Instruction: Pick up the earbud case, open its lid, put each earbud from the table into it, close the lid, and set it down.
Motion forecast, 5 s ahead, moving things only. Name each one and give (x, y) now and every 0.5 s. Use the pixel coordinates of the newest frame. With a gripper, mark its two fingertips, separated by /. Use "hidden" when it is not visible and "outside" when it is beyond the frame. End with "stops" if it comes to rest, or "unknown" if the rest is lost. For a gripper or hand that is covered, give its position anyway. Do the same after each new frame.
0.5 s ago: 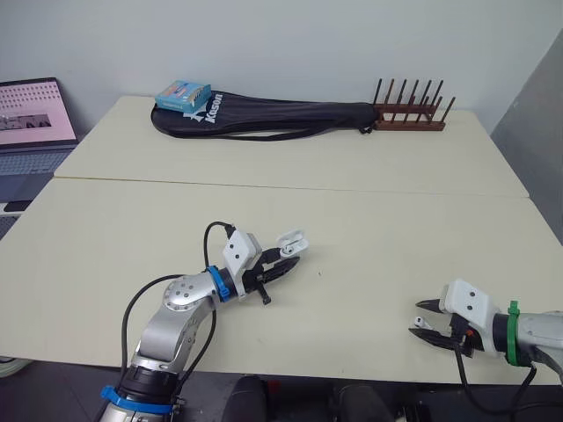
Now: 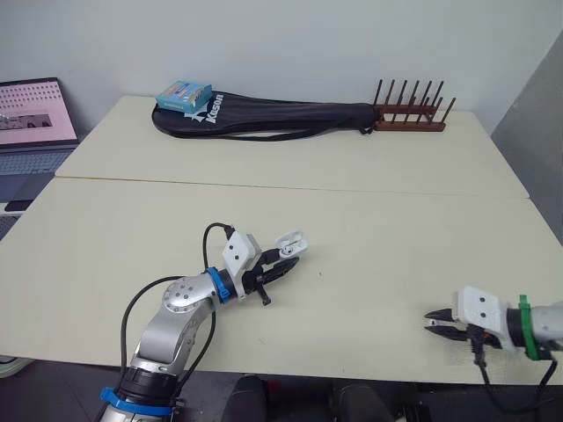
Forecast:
white earbud case: (292, 245) (293, 247) (293, 249) (294, 251) (296, 256) (296, 256) (298, 253) (303, 238) (306, 229) stops
white earbud: (433, 323) (446, 328) (459, 333) (472, 338) (473, 337) (472, 337) (431, 301) (354, 251) (311, 222) (315, 226) (315, 231)
white earbud: (287, 251) (288, 253) (289, 255) (289, 258) (291, 261) (291, 261) (295, 258) (299, 243) (302, 234) stops
left gripper: (299, 258)/(291, 251) (300, 261)/(292, 253) (301, 263)/(292, 255) (302, 265)/(293, 257) (304, 268)/(295, 261) (304, 268)/(295, 261) (307, 266)/(297, 258) (314, 251)/(303, 243) (317, 243)/(307, 234) stops
right gripper: (424, 327)/(424, 316) (440, 330)/(437, 312) (456, 332)/(450, 309) (472, 335)/(463, 306) (474, 345)/(469, 320) (470, 344)/(469, 332) (428, 307)/(428, 294) (348, 255)/(352, 244) (304, 225)/(310, 214) (309, 227)/(315, 217) (323, 229)/(332, 214)

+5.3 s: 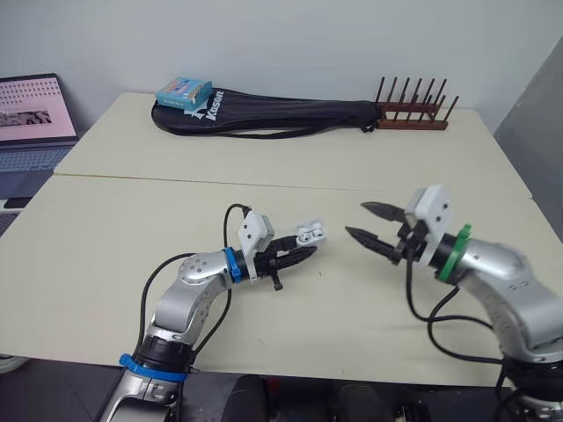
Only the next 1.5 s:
white earbud case: (310, 234) (345, 263) (344, 264) (340, 260)
white earbud: (317, 233) (353, 265) hidden hidden
white earbud: (304, 237) (338, 265) hidden hidden
left gripper: (318, 248)/(309, 238) (348, 280)/(342, 266) (347, 277)/(341, 262) (345, 268)/(340, 259)
right gripper: (345, 228)/(361, 204) (356, 230)/(357, 228) (345, 273)/(346, 269) (369, 285)/(369, 282)

